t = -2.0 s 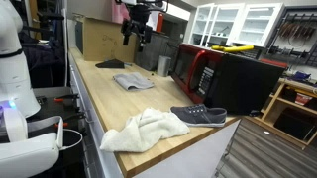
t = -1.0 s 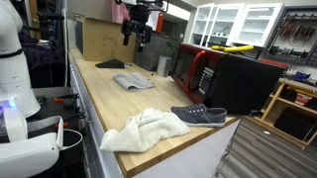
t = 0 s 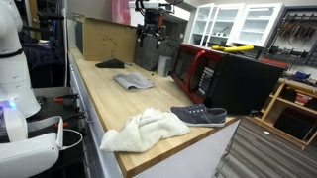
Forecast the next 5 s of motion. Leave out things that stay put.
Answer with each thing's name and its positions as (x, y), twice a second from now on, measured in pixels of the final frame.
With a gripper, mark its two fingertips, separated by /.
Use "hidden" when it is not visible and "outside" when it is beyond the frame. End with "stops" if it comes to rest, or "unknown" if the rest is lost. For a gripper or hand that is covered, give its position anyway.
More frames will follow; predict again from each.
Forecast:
gripper: (157, 49)/(142, 47) (161, 50)/(146, 49) (161, 62)/(147, 60) (157, 75)/(145, 71) (156, 80)/(145, 75) (159, 83)/(147, 77) (157, 88)/(149, 84) (155, 87)/(153, 86) (158, 80)/(157, 80) (152, 71)/(151, 70) (133, 67)/(133, 67)

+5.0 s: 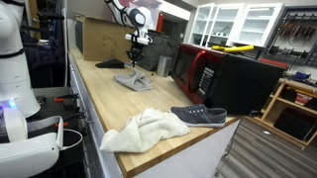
grey cloth: (134, 81) (129, 79) (124, 77) (117, 75) (113, 74) (114, 73) (117, 70) (120, 66) (121, 67) (120, 72) (121, 73)
gripper: (133, 67)/(133, 67) (120, 61)/(120, 61) (101, 60)/(100, 60) (86, 53)/(85, 53) (87, 50)/(86, 50) (91, 51)/(90, 50) (105, 39)/(105, 39) (126, 27)/(125, 27) (136, 32)/(135, 32) (131, 46)/(130, 46) (126, 52)/(126, 52)

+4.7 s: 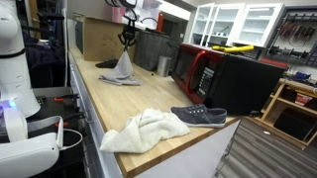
gripper: (126, 52)/(125, 51) (126, 52)/(126, 51) (126, 52)/(126, 52) (112, 54)/(111, 54) (96, 52)/(93, 50) (112, 51)/(101, 46) (124, 57)/(111, 53) (126, 65)/(114, 62) (124, 71)/(114, 68) (121, 72)/(117, 71) (124, 65)/(124, 65)

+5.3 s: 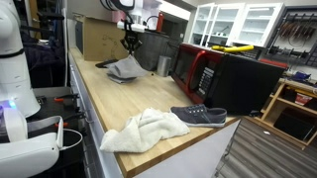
grey cloth: (126, 70) (134, 66) (131, 60) (131, 59) (138, 67) (137, 96) stops
gripper: (131, 57)/(130, 57) (137, 48)/(136, 48) (136, 36)/(135, 36) (139, 34)/(138, 34) (149, 35)/(147, 36) (151, 28)/(141, 33) (144, 41)/(130, 42) (136, 61)/(123, 58) (135, 72)/(121, 69) (137, 80)/(123, 78) (133, 82)/(127, 82)

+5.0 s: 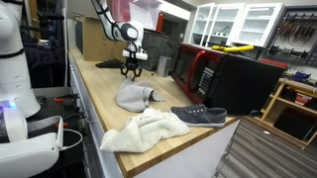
grey cloth: (136, 95) (134, 90) (131, 85) stops
gripper: (133, 82)/(127, 82) (125, 71)/(125, 71) (123, 62)/(121, 62) (133, 55)/(124, 55) (141, 57)/(129, 56) (142, 61)/(130, 60) (148, 61)/(136, 61) (154, 69)/(143, 68) (155, 71)/(147, 69) (153, 76)/(148, 73) (152, 79)/(148, 76)

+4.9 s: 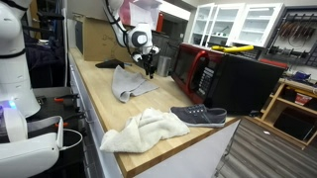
gripper: (152, 78)/(148, 75) (150, 80)/(149, 78) (150, 80)/(148, 78) (148, 80)/(146, 78) (145, 78)/(145, 78) (144, 78)/(143, 77) (141, 77)/(139, 73) (143, 77)/(138, 73) (144, 75)/(139, 71) (145, 79)/(140, 76) (144, 77)/(142, 76)

